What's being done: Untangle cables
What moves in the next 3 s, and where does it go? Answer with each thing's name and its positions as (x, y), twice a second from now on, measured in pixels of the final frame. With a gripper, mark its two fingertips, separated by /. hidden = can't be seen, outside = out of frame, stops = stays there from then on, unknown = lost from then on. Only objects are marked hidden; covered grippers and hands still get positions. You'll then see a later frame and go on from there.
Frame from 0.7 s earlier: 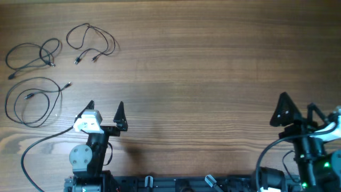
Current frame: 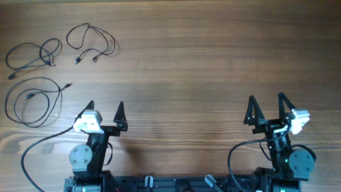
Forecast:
robot's right gripper: (252, 96)/(279, 94) (245, 99)/(272, 97) (250, 98)/(278, 97) stops

